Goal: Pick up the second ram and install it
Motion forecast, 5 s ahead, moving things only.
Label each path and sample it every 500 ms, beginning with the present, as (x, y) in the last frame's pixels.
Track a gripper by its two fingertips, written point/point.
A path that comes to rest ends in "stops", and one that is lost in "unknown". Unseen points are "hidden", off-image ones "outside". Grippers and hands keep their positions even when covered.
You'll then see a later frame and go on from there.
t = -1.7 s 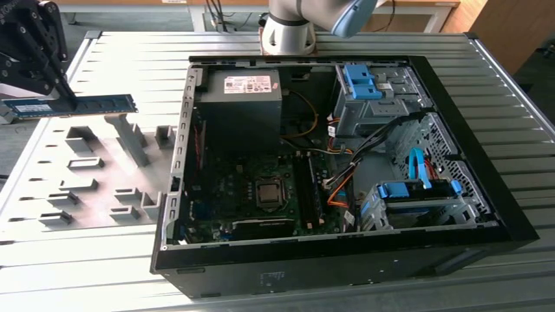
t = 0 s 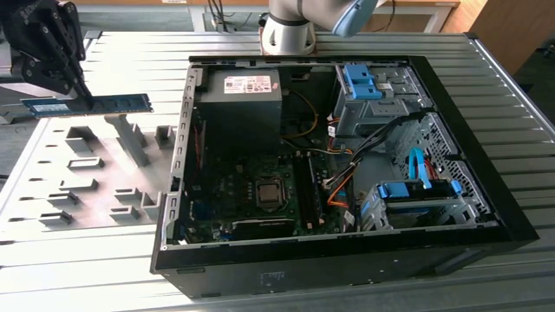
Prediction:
blue RAM stick: (88, 105) (93, 105) (99, 105) (105, 105) (111, 105) (118, 105) (122, 104) (128, 104) (134, 104) (139, 104) (144, 104)
gripper: (89, 110)/(88, 113) (94, 110)/(94, 113) (99, 110)/(98, 113) (107, 110)/(106, 112) (112, 110)/(111, 112) (118, 110)/(117, 112) (123, 109)/(122, 112) (128, 109)/(128, 112) (133, 109)/(133, 112) (139, 109)/(138, 111) (144, 109)/(143, 111)

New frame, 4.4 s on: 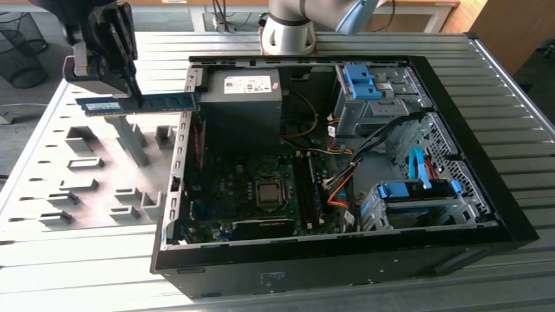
blue RAM stick: (138, 104) (143, 104) (148, 104) (154, 104) (159, 103) (166, 103) (172, 103) (179, 103) (187, 102) (196, 102) (204, 102)
gripper: (138, 109)/(137, 111) (143, 109)/(142, 111) (148, 109)/(147, 111) (153, 109)/(152, 111) (157, 108)/(157, 111) (162, 108)/(162, 111) (169, 108)/(168, 110) (177, 108)/(176, 110) (185, 108)/(185, 110) (193, 107)/(193, 110) (201, 107)/(201, 109)

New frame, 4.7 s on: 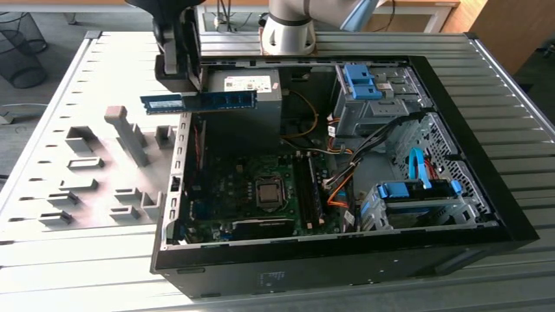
blue RAM stick: (199, 102) (208, 102) (217, 101) (228, 101) (236, 101) (246, 101) (255, 101) (264, 101) (269, 100) (276, 100) (286, 100)
gripper: (197, 107)/(196, 110) (205, 107)/(204, 109) (214, 107)/(214, 109) (223, 106)/(223, 109) (232, 106)/(232, 108) (242, 106)/(242, 108) (250, 105)/(250, 108) (258, 105)/(258, 107) (264, 105)/(264, 107) (270, 105)/(271, 107) (278, 104)/(279, 107)

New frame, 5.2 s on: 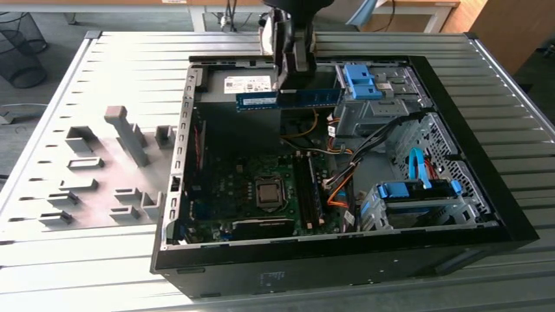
blue RAM stick: (290, 100) (295, 99) (300, 99) (305, 99) (310, 99) (309, 100) (309, 102) (309, 103) stops
gripper: (282, 104)/(282, 107) (292, 104)/(293, 106) (302, 104)/(302, 106) (302, 104)/(303, 106) (302, 104)/(303, 106) (302, 104)/(303, 106) (302, 105)/(302, 107) (301, 107)/(301, 109) stops

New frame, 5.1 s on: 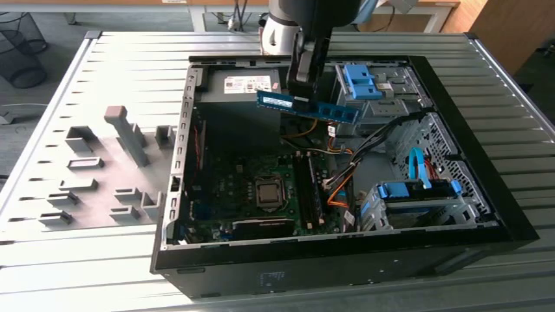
blue RAM stick: (307, 107) (306, 108) (306, 110) (305, 112) (305, 114) (304, 117) (303, 119) (303, 120) (302, 123) stops
gripper: (300, 111)/(300, 113) (300, 112)/(299, 114) (300, 114)/(298, 116) (299, 115)/(298, 117) (299, 116)/(297, 118) (299, 117)/(297, 119) (298, 118)/(296, 120) stops

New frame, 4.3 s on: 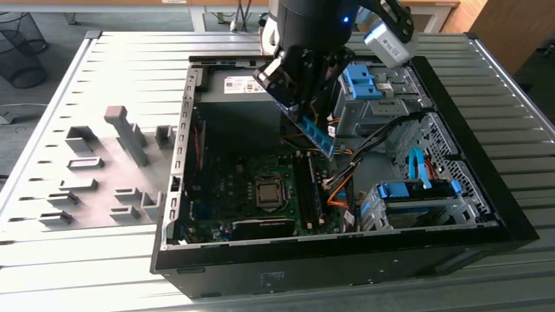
blue RAM stick: (301, 124) (301, 126) (300, 127) (300, 129) (299, 130) (299, 132) (303, 135) (306, 138) stops
gripper: (298, 121)/(295, 122) (298, 122)/(295, 123) (298, 122)/(295, 123) (298, 124)/(295, 124) (298, 127)/(295, 128) (298, 131)/(295, 131) (302, 132)/(299, 133) (305, 134)/(302, 134) stops

